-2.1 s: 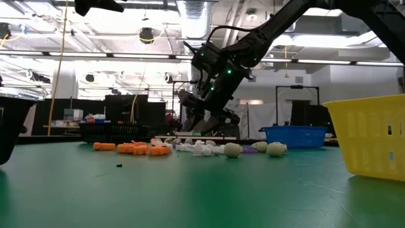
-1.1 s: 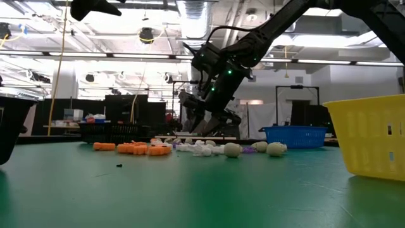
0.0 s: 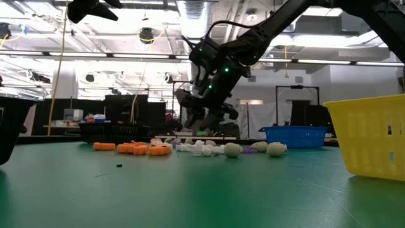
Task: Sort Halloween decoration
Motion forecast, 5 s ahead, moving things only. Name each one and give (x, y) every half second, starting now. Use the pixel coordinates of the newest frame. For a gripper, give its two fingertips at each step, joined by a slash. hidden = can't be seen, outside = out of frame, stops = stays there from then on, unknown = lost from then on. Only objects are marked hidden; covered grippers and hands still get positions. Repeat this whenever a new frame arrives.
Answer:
beige toy skull: (189, 141) (189, 141) (189, 141) (189, 141) (188, 141) (207, 127) (257, 108) (290, 108) hidden hidden hidden
robot's left gripper: (119, 19)/(122, 9) (119, 19)/(122, 9) (119, 19)/(122, 9) (117, 21)/(121, 11) (117, 22)/(120, 12) (116, 23)/(120, 13) (115, 24)/(119, 14) (116, 24)/(119, 15) (116, 23)/(119, 15) (122, 21)/(125, 12) (135, 22)/(136, 9)
robot's right gripper: (188, 127)/(201, 130) (185, 121)/(198, 124) (183, 129)/(196, 133) (178, 143)/(191, 147) (181, 146)/(187, 148) (187, 125)/(193, 128) (269, 101)/(275, 99) (287, 123)/(299, 120) (249, 98)/(262, 102) (223, 100)/(234, 106) (275, 127)/(286, 130)

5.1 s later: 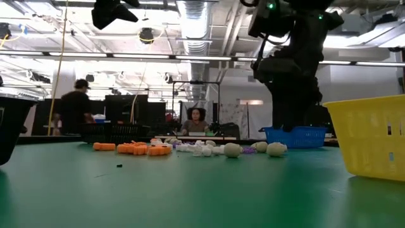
beige toy skull: (279, 148) (279, 148) (280, 142) (280, 136) (281, 131) hidden hidden hidden hidden hidden hidden
robot's left gripper: (137, 20)/(138, 6) (137, 21)/(139, 8) (136, 23)/(138, 10) (136, 23)/(138, 10) (142, 14)/outside (148, 5)/outside (144, 2)/outside (136, 2)/outside (135, 4)/outside (133, 7)/outside (133, 8)/outside
robot's right gripper: (275, 129)/(286, 132) (272, 139)/(284, 141) (276, 152)/(288, 154) (282, 153)/(286, 154) (283, 123)/(288, 124) (292, 110)/(296, 111) (283, 115)/(296, 118) (256, 110)/(266, 116) (254, 136)/(265, 139) (253, 153)/(264, 154) (255, 142)/(261, 142)

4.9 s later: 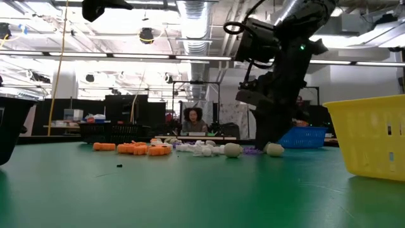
beige toy skull: (265, 147) (259, 115) (284, 104) hidden hidden hidden hidden hidden hidden hidden hidden
robot's left gripper: (133, 8)/outside (133, 8)/outside (132, 8)/outside (132, 9)/outside (132, 10)/outside (132, 10)/outside (129, 9)/outside (127, 7)/outside (123, 8)/outside (119, 5)/outside (119, 6)/outside
robot's right gripper: (258, 149)/(264, 150) (255, 118)/(260, 118) (280, 110)/(285, 110) (275, 120)/(284, 120) (224, 90)/(231, 95) (190, 108)/(198, 111) (181, 128)/(190, 129) (187, 137)/(196, 139) (187, 143)/(190, 144) (190, 135)/(190, 135) (174, 119)/(176, 119)

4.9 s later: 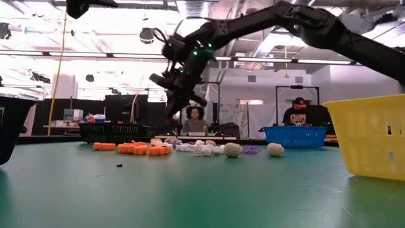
robot's left gripper: (119, 6)/outside (119, 7)/outside (119, 8)/outside (119, 8)/outside (118, 7)/outside (119, 8)/outside (119, 12)/outside (156, 61)/(156, 61) (175, 114)/(175, 114) (173, 133)/(173, 133) (177, 144)/(177, 144)
robot's right gripper: (169, 118)/(169, 118) (185, 122)/(197, 122) (186, 137)/(199, 138) (187, 143)/(195, 144) (189, 142)/(189, 142) (179, 126)/(183, 126) (184, 125)/(191, 126) (216, 39)/(216, 39) outside outside outside

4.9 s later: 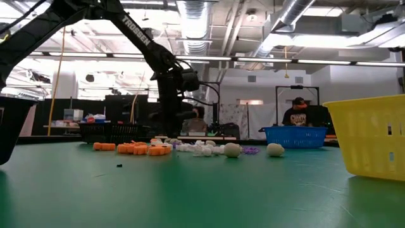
robot's left gripper: (175, 143)/(175, 143) (197, 129)/(197, 129) (190, 122)/(190, 122) (184, 144)/(184, 144) (214, 102)/(214, 102) (193, 135)/(193, 135) (207, 139)/(207, 139) (205, 121)/(205, 121) (209, 139)/(209, 139) (207, 130)/(207, 130) (202, 138)/(202, 138)

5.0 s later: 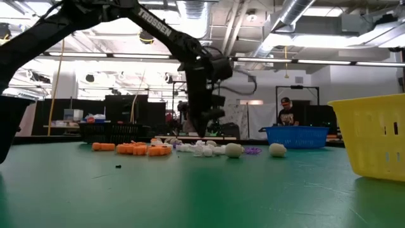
robot's left gripper: (202, 138)/(202, 138) (212, 137)/(212, 137) (220, 130)/(220, 130) (208, 139)/(208, 139) (231, 125)/(231, 125) (205, 133)/(205, 133) (201, 133)/(201, 133) (206, 141)/(206, 141) (225, 113)/(225, 113) outside outside
robot's right gripper: outside outside outside outside outside outside outside outside outside (252, 41)/(254, 41) (214, 116)/(226, 117)

